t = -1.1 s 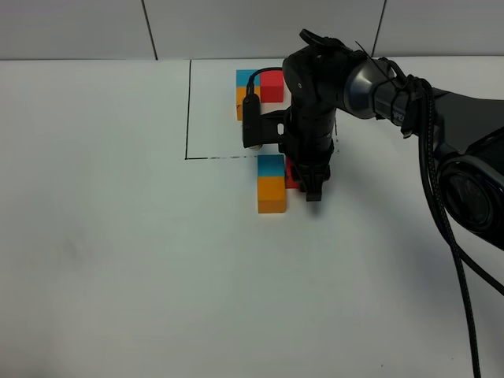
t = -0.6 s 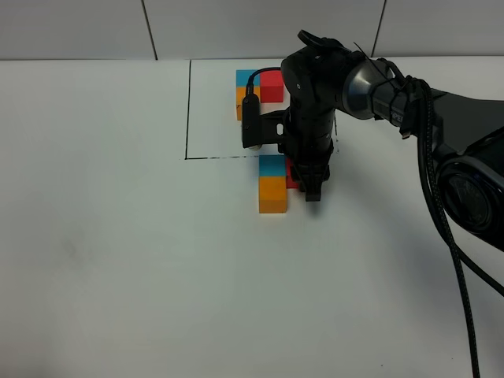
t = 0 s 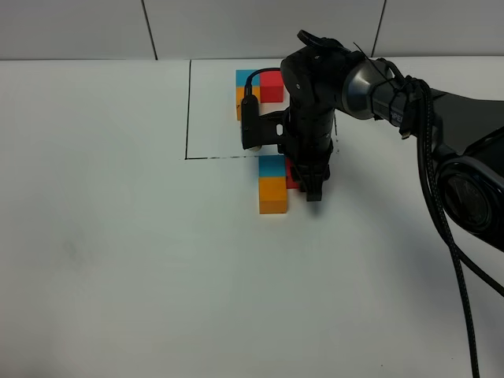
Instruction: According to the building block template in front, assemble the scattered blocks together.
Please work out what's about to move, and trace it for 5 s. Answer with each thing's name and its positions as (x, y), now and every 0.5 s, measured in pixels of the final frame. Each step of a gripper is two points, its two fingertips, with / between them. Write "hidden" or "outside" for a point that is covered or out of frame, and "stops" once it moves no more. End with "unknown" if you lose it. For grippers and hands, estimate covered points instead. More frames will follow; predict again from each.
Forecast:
black robot gripper: (306, 189)/(304, 165) (307, 189)/(304, 165) (307, 191)/(304, 163) (313, 191)/(310, 160) (363, 153)/(356, 128) (449, 115)/(447, 91) outside outside outside outside outside

